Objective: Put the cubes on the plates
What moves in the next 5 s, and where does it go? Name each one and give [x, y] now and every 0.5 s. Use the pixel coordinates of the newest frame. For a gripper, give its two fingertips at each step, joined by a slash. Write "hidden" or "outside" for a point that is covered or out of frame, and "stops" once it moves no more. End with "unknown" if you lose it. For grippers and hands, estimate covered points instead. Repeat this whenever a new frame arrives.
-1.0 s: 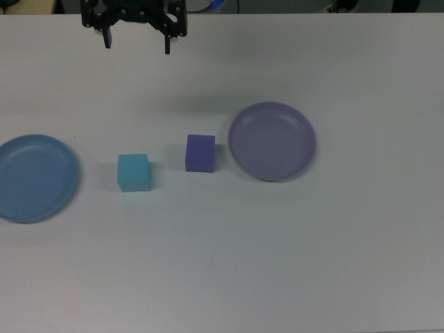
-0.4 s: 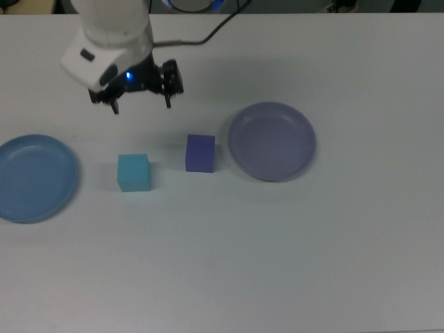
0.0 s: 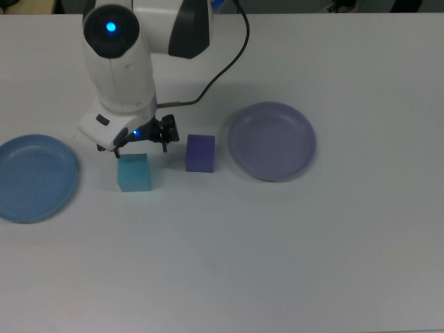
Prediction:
teal cube: [134, 173] [132, 174] [127, 180] [91, 178] [28, 158] stops
gripper: [121, 154]/[164, 149] [107, 163]/[149, 161] [111, 171]/[140, 170] [78, 165]/[105, 168] [17, 144]/[42, 152] outside/[41, 152] [89, 121]/[133, 124] [169, 141]/[208, 143] [166, 136]/[207, 138] [163, 127]/[205, 129] [181, 149]/[221, 149]

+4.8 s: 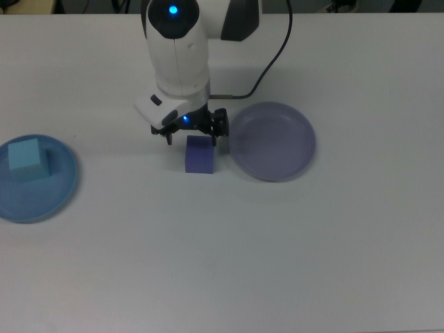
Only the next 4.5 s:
purple cube: [200, 155] [200, 155] [203, 155] [253, 128] [258, 129] stops
gripper: [173, 141]/[214, 142] [188, 153]/[227, 154] [192, 153]/[219, 154] [239, 126]/[267, 125] [252, 127]/[278, 126] [239, 115]/[281, 115] [159, 67]/[208, 74] [136, 64]/[186, 65] [126, 55]/[177, 57] [123, 55]/[175, 57]

